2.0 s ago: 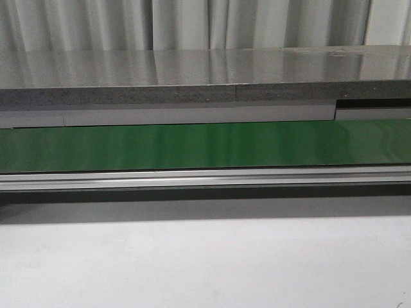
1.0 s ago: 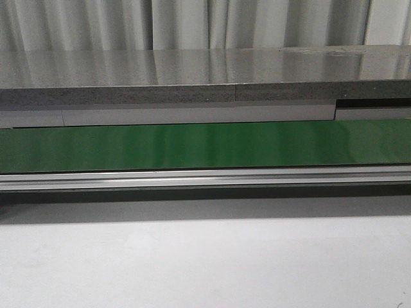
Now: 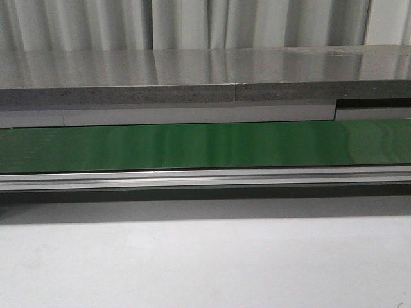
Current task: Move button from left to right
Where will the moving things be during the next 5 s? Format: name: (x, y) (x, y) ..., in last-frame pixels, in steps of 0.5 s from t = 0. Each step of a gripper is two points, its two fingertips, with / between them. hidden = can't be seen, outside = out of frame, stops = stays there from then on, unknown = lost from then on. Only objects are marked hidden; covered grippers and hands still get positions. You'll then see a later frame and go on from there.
black push button with yellow cap: hidden hidden hidden hidden hidden hidden hidden hidden hidden (1, 130) (10, 135)

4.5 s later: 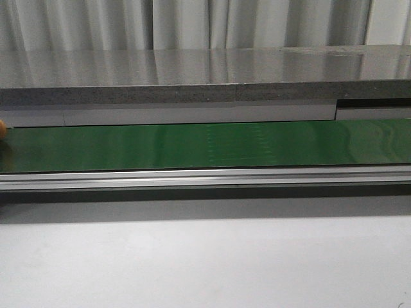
black push button with yellow cap: (1, 130) (10, 135) (30, 137) (54, 138) (79, 137) (105, 137) (133, 136) (162, 135) (192, 134) (219, 134) (247, 133)
robot's right gripper: outside outside outside outside outside outside outside outside outside (288, 69)/(332, 74) (234, 113)/(273, 115)

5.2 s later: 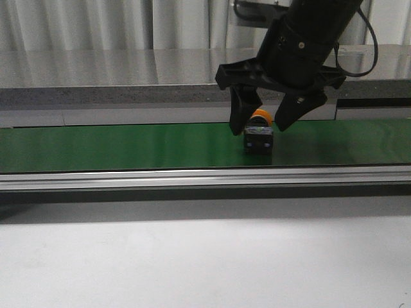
black push button with yellow cap: (259, 133) (308, 100) (405, 19) hidden hidden hidden hidden hidden hidden hidden hidden
robot's right gripper: (236, 132)/(273, 130) (245, 136)/(270, 134) (401, 28)/outside outside outside outside outside outside outside outside outside

